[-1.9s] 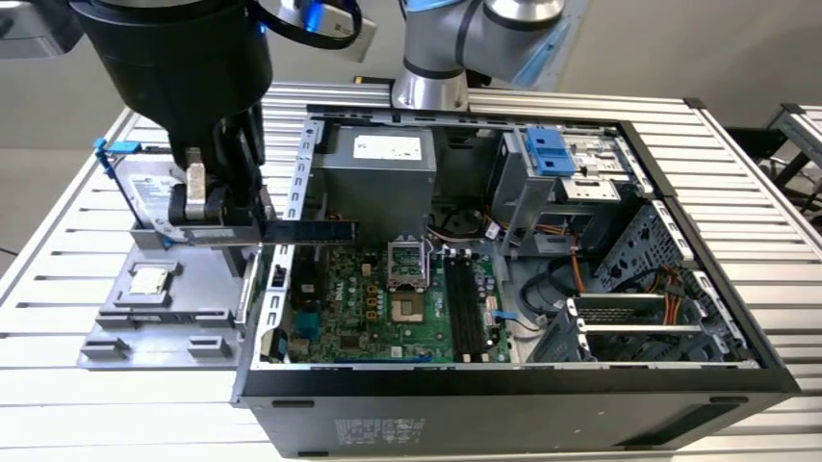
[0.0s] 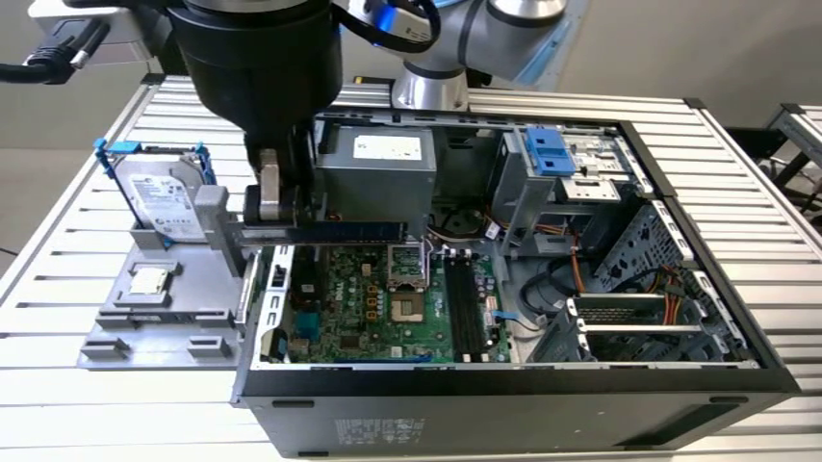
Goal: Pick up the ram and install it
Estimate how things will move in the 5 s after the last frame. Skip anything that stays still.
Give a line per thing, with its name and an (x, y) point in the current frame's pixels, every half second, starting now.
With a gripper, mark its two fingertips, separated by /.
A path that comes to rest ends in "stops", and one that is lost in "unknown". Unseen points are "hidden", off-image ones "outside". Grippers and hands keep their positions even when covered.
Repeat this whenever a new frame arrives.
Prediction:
RAM stick: (321, 234) (331, 234) (341, 234) (349, 234) (359, 234) (370, 234) (381, 234) (397, 233) (412, 233) (427, 233) (443, 232)
gripper: (304, 231)/(304, 231) (314, 231)/(314, 231) (325, 231)/(325, 231) (335, 232)/(335, 232) (346, 232)/(346, 232) (356, 232)/(356, 232) (368, 232)/(368, 232) (381, 232)/(381, 232) (396, 232)/(396, 232) (412, 232)/(412, 232) (427, 230)/(427, 230)

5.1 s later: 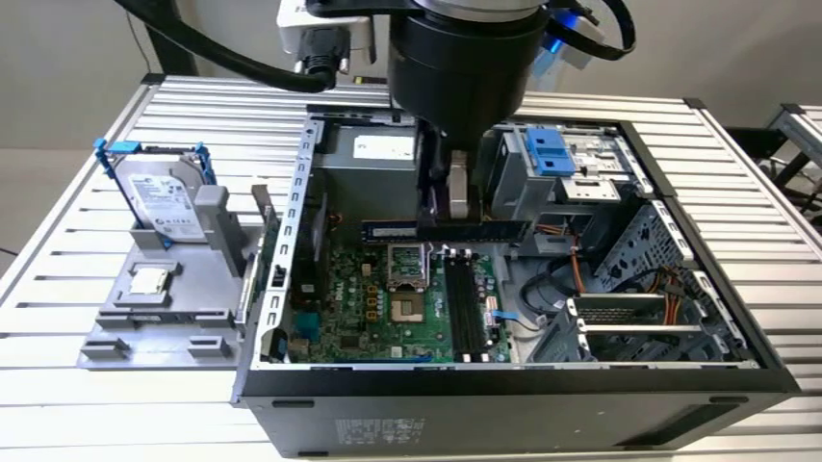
RAM stick: (446, 232) (459, 230) (471, 228) (480, 225) (487, 221) (492, 218) (492, 214) (493, 211) (493, 207) (494, 200) (495, 193)
gripper: (430, 230)/(430, 230) (443, 228)/(443, 228) (455, 225)/(455, 225) (466, 221)/(466, 221) (474, 219)/(474, 219) (477, 217)/(477, 217) (477, 217)/(477, 217) (477, 214)/(477, 214) (478, 206)/(478, 206) (479, 198)/(479, 198) (480, 190)/(480, 190)

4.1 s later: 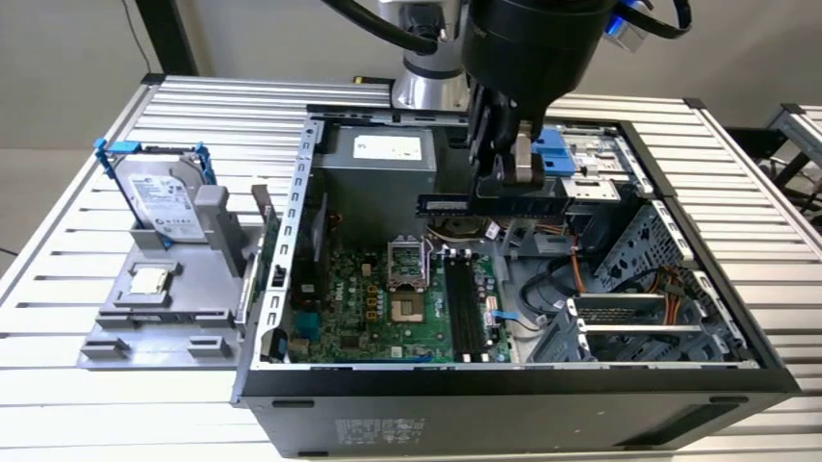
RAM stick: (493, 207) (494, 199) (495, 191) (496, 184) (497, 176) (498, 173) stops
gripper: (478, 205)/(478, 205) (479, 196)/(479, 196) (480, 188)/(480, 188) (482, 180)/(482, 180) (483, 174)/(483, 174) stops

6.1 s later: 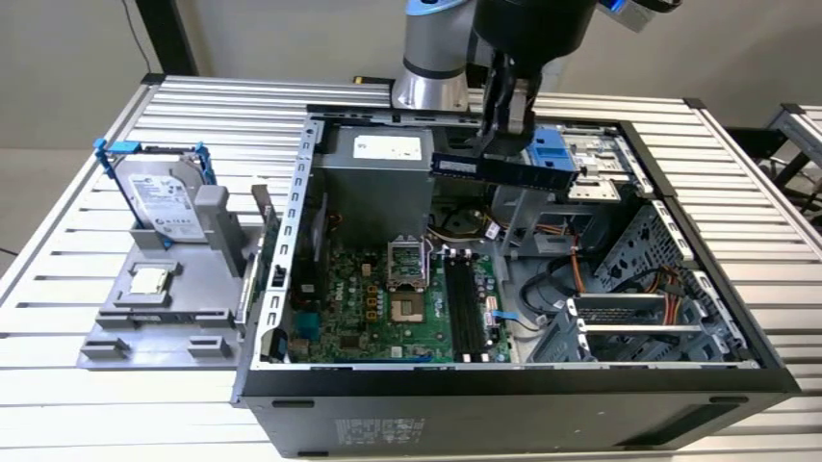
RAM stick: (502, 173) (503, 174) (504, 175) (505, 177) (505, 179) (505, 181) (505, 183) (505, 184) stops

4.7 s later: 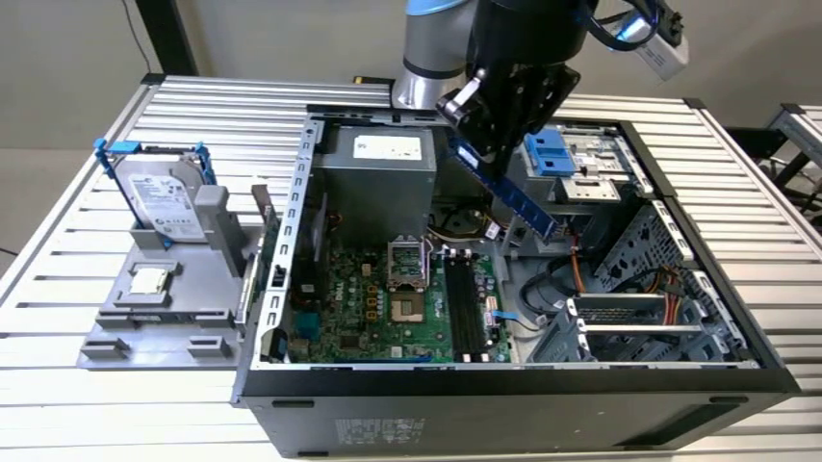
RAM stick: (503, 190) (502, 191) (501, 193) (500, 196) (499, 197) (498, 198) (498, 199) (497, 200) (501, 205) (505, 210) (506, 211)
gripper: (491, 176)/(491, 176) (491, 177)/(491, 177) (491, 178)/(491, 178) (491, 179)/(491, 179) (491, 181)/(491, 181) (490, 182)/(490, 182) (490, 182)/(490, 182) (493, 184)/(493, 184) (498, 186)/(498, 186) stops

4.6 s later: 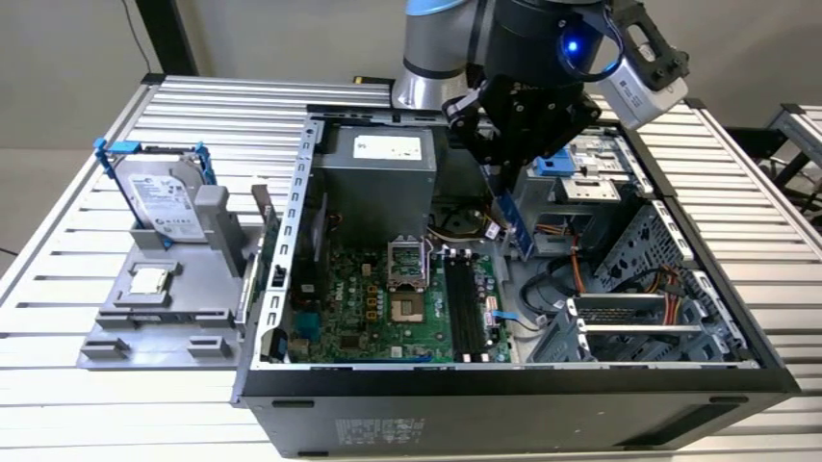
RAM stick: (506, 210) (506, 211) (506, 212) (505, 212) (504, 216) (502, 222) (501, 228) (499, 232) (497, 236) (494, 241) (492, 246)
gripper: (500, 189)/(500, 189) (500, 190)/(500, 190) (500, 191)/(500, 191) (500, 191)/(500, 191) (499, 195)/(499, 195) (497, 200)/(497, 200) (495, 204)/(495, 204) (494, 205)/(494, 205) (493, 208)/(493, 208) (491, 212)/(491, 212) (490, 218)/(490, 218)

